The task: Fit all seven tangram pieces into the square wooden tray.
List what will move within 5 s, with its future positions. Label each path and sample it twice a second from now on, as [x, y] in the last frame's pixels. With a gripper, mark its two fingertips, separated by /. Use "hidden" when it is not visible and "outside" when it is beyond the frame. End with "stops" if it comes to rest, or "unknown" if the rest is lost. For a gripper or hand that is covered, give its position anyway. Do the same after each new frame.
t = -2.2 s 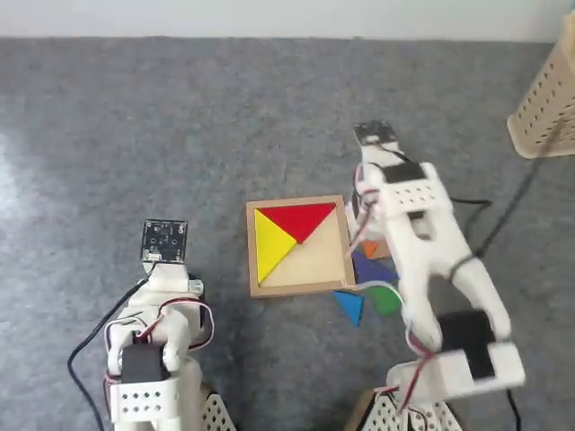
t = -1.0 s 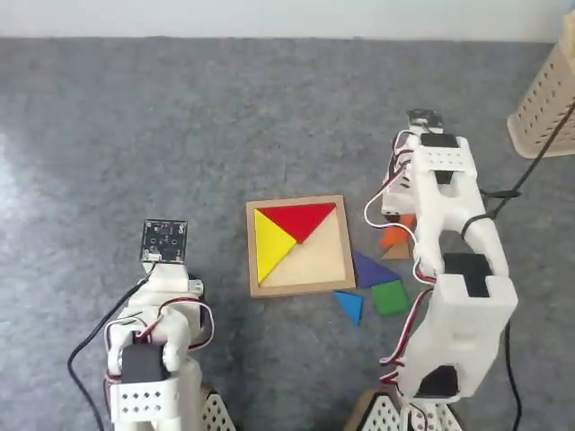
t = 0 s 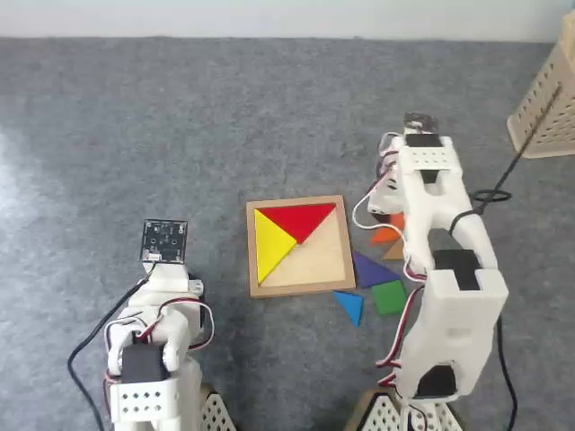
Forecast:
orange parallelogram piece: [391, 230] [389, 224] [401, 224] [416, 228] [418, 232] [422, 234] [430, 231] [411, 232] [408, 231] [405, 230] [401, 226]
right gripper: [382, 220]/[410, 224] [378, 215]/[405, 222] [390, 217]/[414, 218] [405, 224]/[427, 217] [410, 220]/[431, 210] [410, 232]/[432, 221] [413, 227]/[436, 219] [400, 225]/[421, 219] [398, 225]/[418, 218] [395, 228]/[414, 220] [391, 222]/[410, 214]

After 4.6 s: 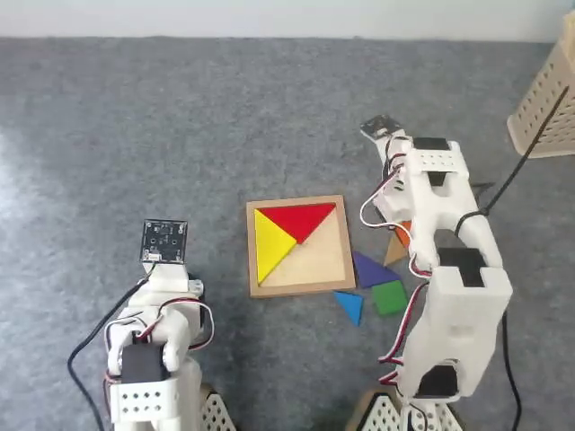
orange parallelogram piece: [404, 230] [400, 225] [345, 227] [334, 235] [334, 236] [332, 238] [333, 236] [333, 231] [330, 232] stops
right gripper: [394, 229]/[413, 220] [390, 221]/[409, 213] [335, 223]/[355, 215] [322, 233]/[343, 227] [322, 229]/[344, 223] [320, 230]/[344, 224] [323, 237]/[346, 230] [321, 230]/[344, 224] [324, 226]/[346, 220] [344, 228]/[366, 221] [364, 238]/[386, 232]

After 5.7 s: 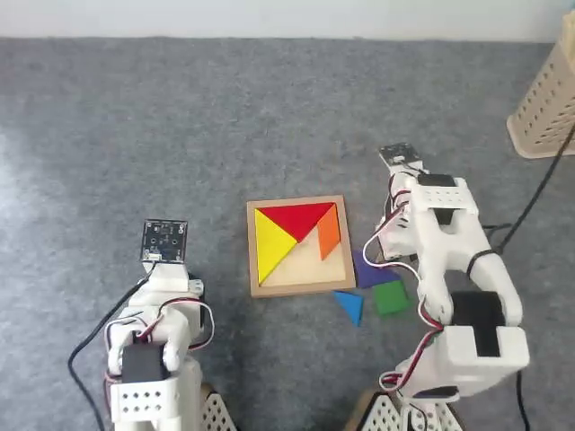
orange parallelogram piece: [329, 233] [329, 233] [329, 233] [329, 233] [329, 233] [329, 233] [329, 233] [329, 233] [331, 233] [346, 225] [346, 225]
small tan triangle piece: hidden hidden [384, 247] [378, 246] [375, 246] hidden hidden [311, 248] [315, 245] [332, 245] hidden
square wooden tray: [300, 246] [300, 246] [300, 246] [300, 246] [300, 246] [300, 246] [300, 246] [300, 246] [301, 246] [317, 241] [317, 241]
large yellow triangle piece: [271, 244] [271, 244] [271, 244] [271, 244] [271, 244] [271, 244] [271, 244] [271, 244] [271, 244] [290, 240] [290, 240]
large red triangle piece: [298, 219] [298, 219] [298, 219] [298, 219] [298, 219] [298, 219] [298, 219] [298, 219] [298, 219] [315, 214] [315, 214]
purple triangle piece: [370, 271] [370, 271] [370, 271] [370, 271] [370, 271] [370, 271] [370, 271] [370, 271] [371, 271] [387, 267] [387, 267]
right gripper: [390, 255]/[412, 249] [384, 252]/[406, 246] [379, 248]/[399, 244] [369, 243]/[389, 239] [366, 240]/[383, 237] [351, 230]/[366, 226] [327, 231]/[341, 226] [304, 244]/[317, 238] [308, 241]/[323, 235] [316, 233]/[337, 226] [319, 244]/[339, 234]

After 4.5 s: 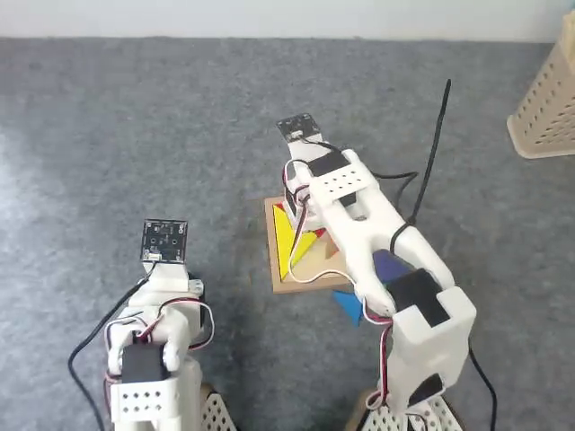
small tan triangle piece: [332, 245] hidden hidden hidden hidden hidden hidden [334, 266] hidden hidden hidden
right gripper: [316, 233]/[337, 226] [319, 244]/[339, 234] [319, 252]/[338, 240] [317, 257]/[335, 244] [315, 263]/[331, 248] [316, 265]/[332, 250] [323, 263]/[339, 249] [330, 260]/[347, 249] [333, 268]/[349, 255] [330, 280]/[344, 267] [324, 280]/[337, 266]

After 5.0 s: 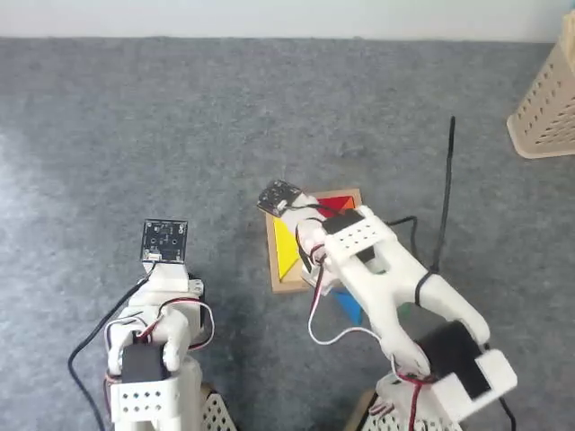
square wooden tray: [317, 241] [316, 237] [311, 227] stops
large yellow triangle piece: [290, 240] [288, 237] [283, 222] stops
large red triangle piece: [315, 214] hidden hidden hidden [312, 197] [312, 197] hidden hidden hidden hidden hidden
right gripper: [325, 281]/[338, 268] [311, 259]/[324, 246] [307, 237]/[321, 225] [312, 228]/[328, 221] [315, 224]/[331, 222] [307, 225]/[323, 225] [301, 231]/[317, 231] [295, 238]/[311, 237] [297, 243]/[313, 241] [313, 246]/[329, 243] [330, 249]/[345, 246]

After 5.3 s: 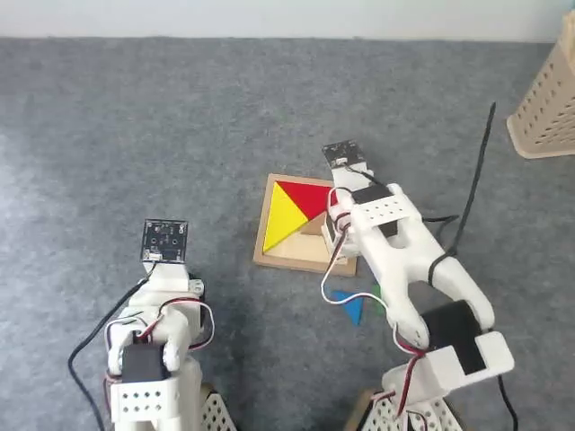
right gripper: [341, 251]/[356, 247] [360, 232]/[375, 230] [346, 226]/[361, 223] [316, 227]/[332, 224] [317, 226]/[332, 222] [318, 230]/[333, 227] [330, 224]/[345, 222] [333, 216]/[349, 214] [317, 227]/[330, 220] [308, 239]/[315, 227] [314, 241]/[315, 226]

